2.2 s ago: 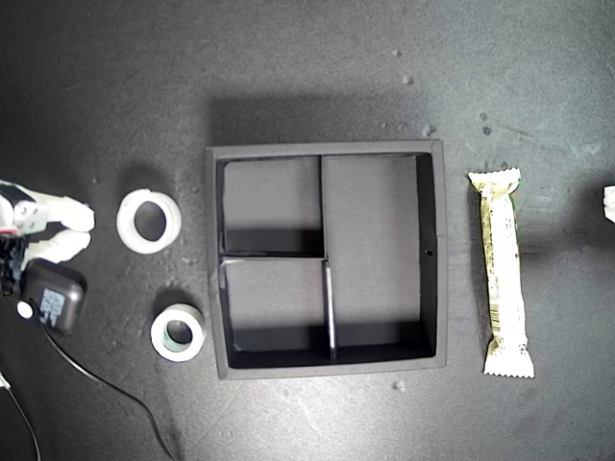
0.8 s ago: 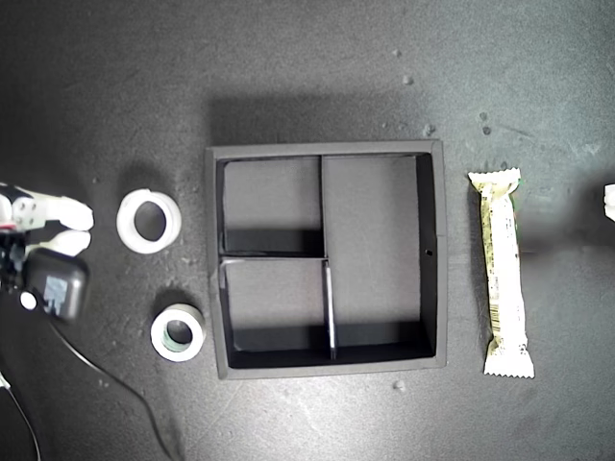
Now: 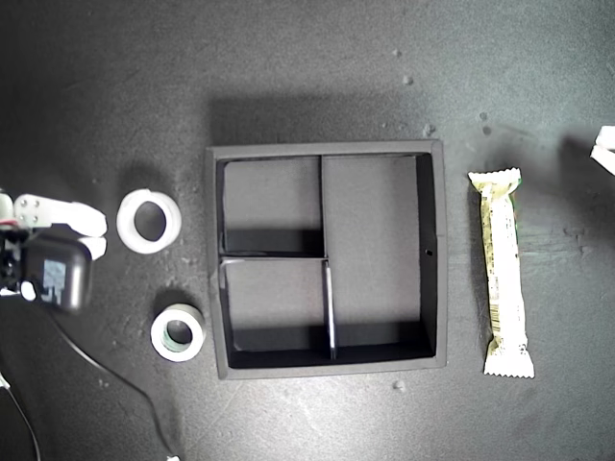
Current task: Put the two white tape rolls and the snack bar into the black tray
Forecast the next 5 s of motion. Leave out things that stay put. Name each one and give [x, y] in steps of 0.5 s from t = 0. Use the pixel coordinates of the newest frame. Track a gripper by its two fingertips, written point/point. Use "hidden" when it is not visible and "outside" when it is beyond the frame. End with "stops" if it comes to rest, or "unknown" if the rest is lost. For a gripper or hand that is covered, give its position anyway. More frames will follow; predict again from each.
wide white tape roll: [149, 221] [149, 221] [149, 221] [149, 221] [143, 215] [135, 210] [138, 210] [140, 206] [194, 219] [250, 226] [265, 219]
yellow wrapped snack bar: [504, 273] [504, 273] [504, 273] [504, 273] [504, 273] [504, 273] [504, 273] [505, 273] [517, 281] [495, 325] [447, 332]
robot's left gripper: [103, 240]/[103, 239] [128, 276]/[133, 257] [147, 274]/[157, 251] [134, 267]/[143, 245] [137, 246]/[144, 226] [135, 237]/[136, 234] [145, 235]/[146, 233] [136, 235]/[137, 233] [184, 235]/[185, 233] [252, 256]/[253, 254] [257, 245]/[259, 243]
robot's right gripper: [596, 152]/[596, 152] [589, 109]/[589, 109] [600, 125]/[600, 125] [593, 136]/[594, 136] [591, 143]/[591, 143] [613, 160]/[613, 160] [545, 262]/[537, 250] [534, 280]/[501, 268] [519, 284]/[506, 280] [500, 329]/[495, 327] [400, 347]/[395, 346]

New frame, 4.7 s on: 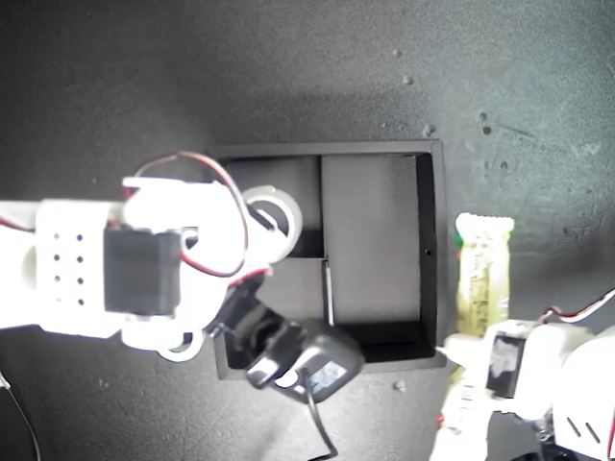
wide white tape roll: [263, 225] [267, 216] [271, 206] [281, 215] [286, 224] stops
small white tape roll: [178, 332] [178, 332] [178, 332] [178, 332] [178, 332] [173, 330] [165, 326] [158, 322] [177, 316] [215, 309] [240, 308]
yellow wrapped snack bar: [475, 350] [428, 320] [382, 291] [363, 274] stops
robot's left gripper: [256, 250]/[258, 248] [255, 244]/[257, 242] [265, 243]/[282, 218] [199, 267]/[217, 236] [133, 382]/[146, 359] [162, 386]/[175, 364] [169, 370]/[181, 349] [163, 352]/[166, 343] [134, 345]/[135, 342] [170, 356]/[172, 353] [255, 327]/[256, 325]
robot's right gripper: [462, 350]/[457, 349] [388, 350]/[384, 348] [403, 335]/[377, 327] [465, 330]/[427, 318] [519, 318]/[499, 300] [527, 314]/[512, 295] [528, 318]/[513, 299] [528, 317]/[513, 299] [559, 317]/[551, 303] outside [610, 260]/[610, 260]

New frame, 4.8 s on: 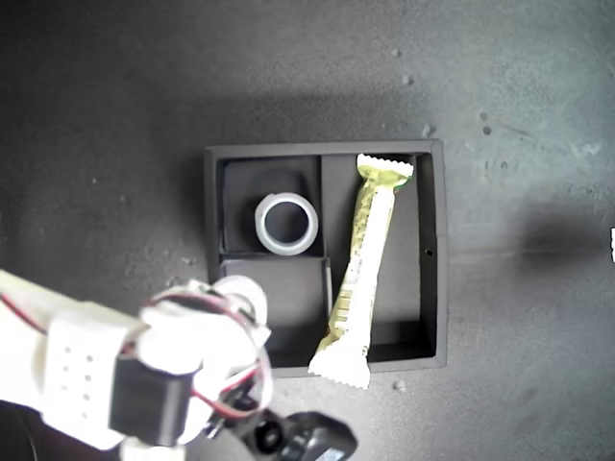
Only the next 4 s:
small white tape roll: [237, 304] [245, 314] [253, 323] [258, 328] stops
robot's left gripper: [225, 332]/[227, 330] [260, 336]/[262, 333] [247, 372]/[273, 334] [100, 327]/[106, 313] [74, 268]/[75, 267] [83, 254]/[83, 254] [79, 244]/[79, 244] stops
robot's right gripper: outside [609, 264]/[609, 263] [609, 264]/[609, 263] [598, 244]/[598, 243] [579, 226]/[579, 226] [590, 223]/[590, 223] [611, 221]/[611, 221] outside outside

